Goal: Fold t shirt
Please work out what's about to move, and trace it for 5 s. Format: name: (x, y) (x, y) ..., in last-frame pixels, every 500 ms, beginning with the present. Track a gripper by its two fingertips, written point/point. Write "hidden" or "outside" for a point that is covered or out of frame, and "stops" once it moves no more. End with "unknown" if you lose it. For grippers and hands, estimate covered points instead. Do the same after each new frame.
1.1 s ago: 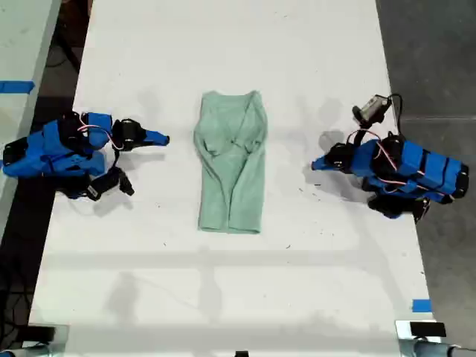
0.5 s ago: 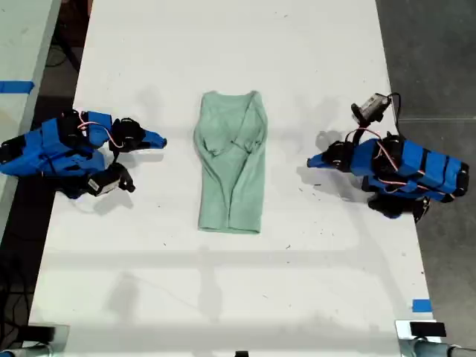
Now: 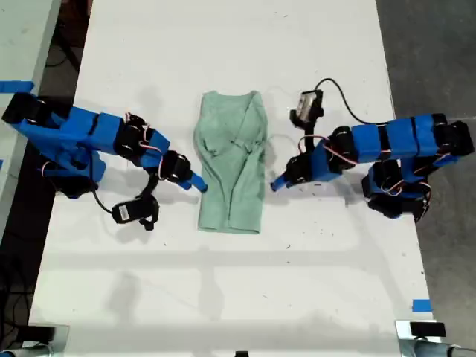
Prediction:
green t-shirt: (231, 161) (231, 161) (230, 161) (231, 148) (232, 142) (234, 138) stops
robot's left gripper: (194, 186)/(202, 187) (203, 219)/(208, 221) (206, 221)/(207, 221) (209, 197)/(209, 197) (212, 109)/(216, 108) (194, 74)/(195, 74) (134, 117)/(134, 116) (160, 179)/(162, 178) (161, 142)/(164, 139) (159, 135)/(162, 131) (159, 135)/(162, 131)
robot's right gripper: (282, 181)/(290, 181) (262, 206)/(276, 202) (251, 217)/(253, 216) (236, 195)/(238, 194) (253, 119)/(262, 121) (275, 106)/(282, 109) (322, 147)/(324, 148) (319, 185)/(320, 186) stops

